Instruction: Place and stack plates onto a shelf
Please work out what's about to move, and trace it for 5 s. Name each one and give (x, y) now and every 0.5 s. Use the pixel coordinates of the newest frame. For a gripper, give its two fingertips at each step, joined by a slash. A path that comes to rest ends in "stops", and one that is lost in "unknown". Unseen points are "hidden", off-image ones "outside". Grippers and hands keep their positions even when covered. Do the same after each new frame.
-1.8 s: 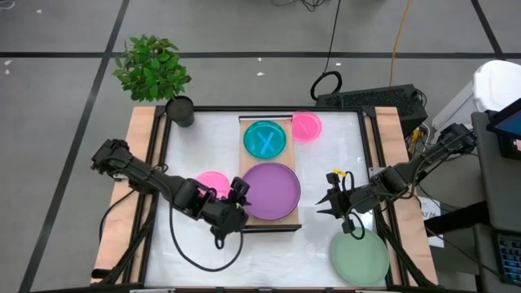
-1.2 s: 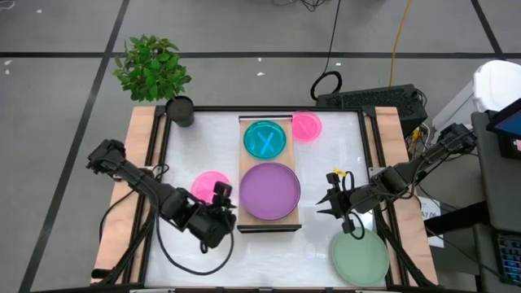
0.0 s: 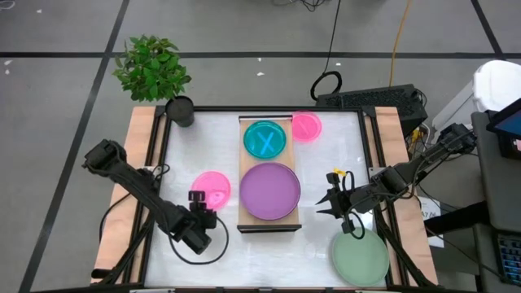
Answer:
translucent pink plate: (211, 190) (211, 190) (211, 190) (211, 189) (211, 189) (211, 188) (209, 187) (208, 187) (206, 177) (215, 163) (227, 151)
robot's left gripper: (207, 210)/(206, 219) (202, 206)/(202, 215) (200, 203)/(200, 210) (201, 202)/(200, 206) (201, 202)/(201, 205) (201, 201)/(201, 205) (201, 203)/(201, 204) (200, 204)/(200, 204) (199, 196)/(199, 196) (206, 182)/(206, 183) (215, 168)/(215, 168)

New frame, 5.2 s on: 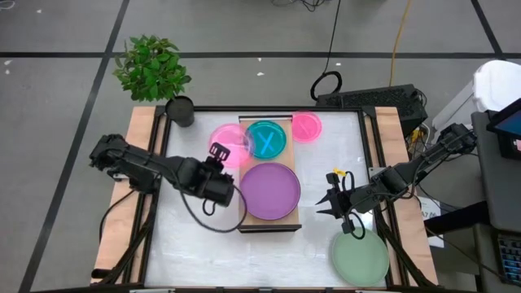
translucent pink plate: (232, 146) (245, 139) (258, 133) (264, 134) (265, 139) stops
large green plate: (360, 257) (360, 257) (360, 257) (360, 257) (360, 257) (360, 257) (360, 257) (360, 257) (359, 256) (359, 256) (356, 245)
robot's left gripper: (220, 163)/(220, 163) (235, 149)/(235, 150) (244, 146)/(244, 146) (249, 143)/(247, 145) (251, 142)/(248, 149) (245, 151)/(244, 158) (237, 186)/(237, 194) (235, 205)/(235, 214) (236, 193)/(236, 201) stops
robot's right gripper: (316, 211)/(315, 205) (316, 210)/(314, 204) (315, 206)/(313, 200) (314, 206)/(313, 200) (314, 206)/(313, 200) (317, 209)/(316, 203) (332, 233)/(331, 227) (347, 261)/(347, 255) (347, 278)/(346, 272) stops

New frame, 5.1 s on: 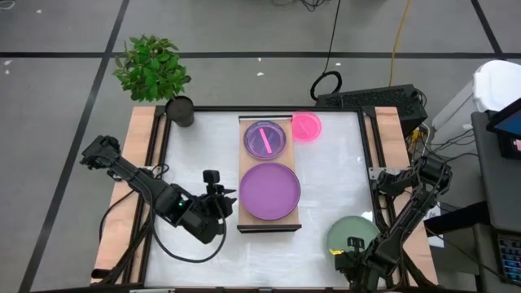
large green plate: (355, 243) (354, 235) (352, 228) (338, 225) (339, 220) (338, 217) (333, 215) (339, 206) (337, 198) (322, 191) (305, 186)
robot's right gripper: (347, 275)/(347, 270) (351, 264)/(351, 264) (354, 253)/(354, 253) (346, 250)/(346, 250) (348, 244)/(347, 242) (345, 243)/(344, 238) (342, 240)/(342, 240) (348, 228)/(348, 228) (346, 225)/(346, 225) (333, 220)/(333, 220) (323, 210)/(323, 210)

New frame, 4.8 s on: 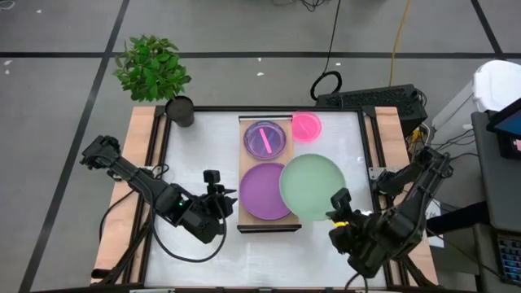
large green plate: (313, 187) (292, 183) (275, 180) (270, 182) (269, 186) stops
robot's left gripper: (236, 190)/(237, 198) (236, 190)/(237, 198) (236, 190)/(237, 198) (236, 190)/(237, 198) (236, 190)/(237, 198) (236, 190)/(237, 198) (236, 190)/(237, 198) (236, 190)/(237, 198) (237, 190)/(237, 198) (237, 185)/(237, 193) (227, 173)/(228, 180)
robot's right gripper: (327, 213)/(327, 213) (309, 207)/(309, 207) (296, 199)/(296, 199) (292, 199)/(292, 199) (290, 203)/(289, 203) (291, 203)/(290, 203) (294, 206)/(288, 200) (301, 204)/(296, 195) (310, 183)/(310, 174) (309, 157)/(310, 150) (310, 148)/(312, 142)

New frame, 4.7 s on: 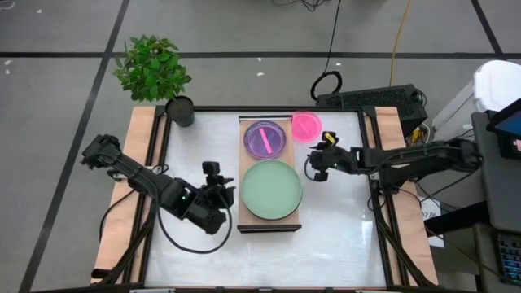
robot's left gripper: (234, 180)/(234, 187) (226, 171)/(228, 179) (224, 172)/(226, 179) (224, 174)/(226, 181) (224, 174)/(226, 181) (224, 174)/(226, 181) (224, 174)/(226, 181) (224, 174)/(226, 181) (224, 174)/(226, 181) (226, 173)/(228, 180) (227, 170)/(229, 178)
robot's right gripper: (307, 154)/(308, 148) (310, 148)/(311, 142) (310, 144)/(310, 138) (311, 142)/(312, 136) (310, 142)/(311, 136) (309, 140)/(310, 135) (310, 140)/(310, 139) (308, 138)/(308, 138) (310, 132)/(310, 132) (311, 135)/(311, 135) (305, 140)/(305, 140)

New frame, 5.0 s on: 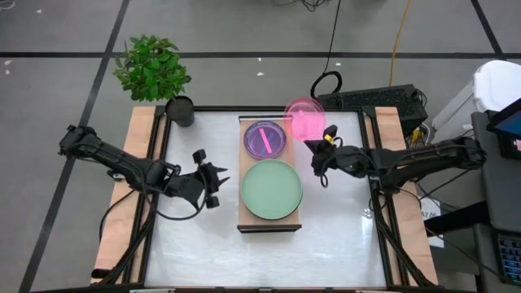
translucent pink plate: (304, 119) (292, 125) (279, 131) (271, 135) (267, 138) (264, 139) (264, 139) (263, 138) (264, 133) (264, 129) (266, 134)
robot's left gripper: (227, 170)/(229, 178) (233, 163)/(235, 171) (243, 149)/(244, 156) (246, 144)/(246, 150) (247, 144)/(246, 150) (247, 148)/(246, 150) (247, 151)/(247, 152) (247, 151)/(247, 152) (247, 152)/(247, 153) (249, 146)/(248, 147) (249, 148)/(249, 149)
robot's right gripper: (305, 140)/(305, 140) (299, 146)/(299, 146) (289, 155)/(289, 155) (279, 153)/(279, 153) (273, 154)/(273, 154) (273, 154)/(273, 154) (273, 154)/(272, 153) (272, 155)/(270, 149) (269, 159)/(266, 148) (297, 168)/(293, 156) (300, 170)/(300, 159)

